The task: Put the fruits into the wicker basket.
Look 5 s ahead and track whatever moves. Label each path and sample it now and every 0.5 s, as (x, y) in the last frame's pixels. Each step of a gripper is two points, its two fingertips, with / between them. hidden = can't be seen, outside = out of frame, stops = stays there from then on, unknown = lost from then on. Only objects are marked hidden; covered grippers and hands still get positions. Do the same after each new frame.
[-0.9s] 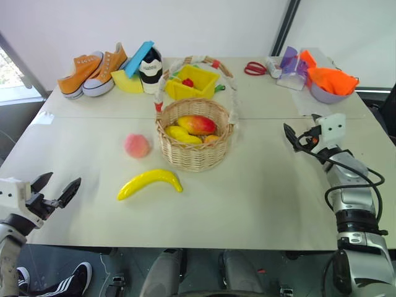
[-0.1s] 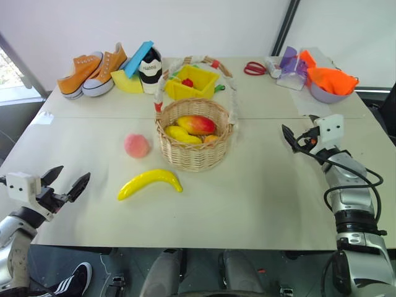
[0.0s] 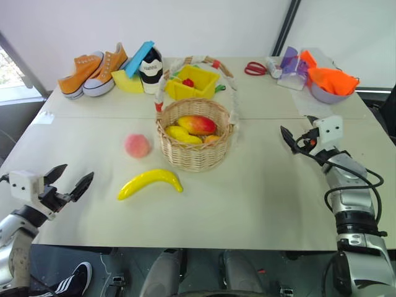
yellow banana: (150, 179) (150, 179) (152, 179) (154, 178) (182, 134) (207, 100) (200, 120) (201, 127) stops
pink peach: (137, 145) (137, 145) (139, 145) (139, 145) (141, 145) (142, 144) (140, 145) (142, 144) (143, 144) (141, 145) (160, 125)
left gripper: (67, 164)/(94, 172) (118, 160)/(137, 179) (139, 168)/(153, 189) (142, 176)/(153, 185) (167, 139)/(179, 146) (189, 109)/(201, 115) (173, 111)/(190, 128) (135, 122)/(157, 135) (123, 130)/(146, 136) (131, 135)/(151, 140) (150, 112)/(172, 123)
right gripper: (280, 126)/(306, 116) (270, 176)/(281, 152) (254, 199)/(260, 168) (246, 186)/(255, 155) (244, 179)/(255, 150) (243, 173)/(256, 145) (243, 172)/(256, 145) (241, 170)/(254, 143) (238, 170)/(253, 143) (238, 169)/(252, 143) (238, 166)/(253, 140)

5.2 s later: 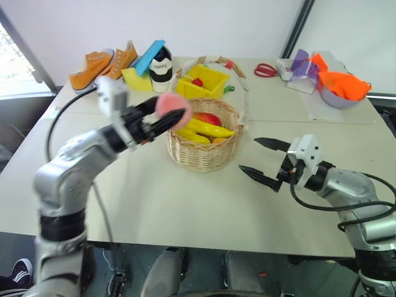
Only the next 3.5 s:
yellow banana: (206, 127) (198, 127) (196, 127) (195, 127) (207, 127) (306, 121) (323, 123) (324, 124)
pink peach: (173, 111) (199, 116) (208, 127) (207, 127) (217, 126) (320, 123) (340, 127) (339, 128)
wicker basket: (204, 129) (196, 129) (195, 129) (194, 129) (205, 129) (310, 121) (325, 125) (327, 126)
left gripper: (162, 96)/(186, 109) (157, 112)/(179, 126) (113, 138)/(134, 155) (104, 148)/(128, 166) (111, 142)/(135, 160) (151, 134)/(170, 155) (159, 137)/(176, 157) (161, 137)/(178, 157)
right gripper: (239, 165)/(254, 139) (237, 147)/(257, 126) (236, 118)/(264, 104) (216, 108)/(241, 96) (235, 100)/(242, 98) (351, 101)/(360, 100) (364, 111)/(379, 111) (363, 109)/(394, 109)

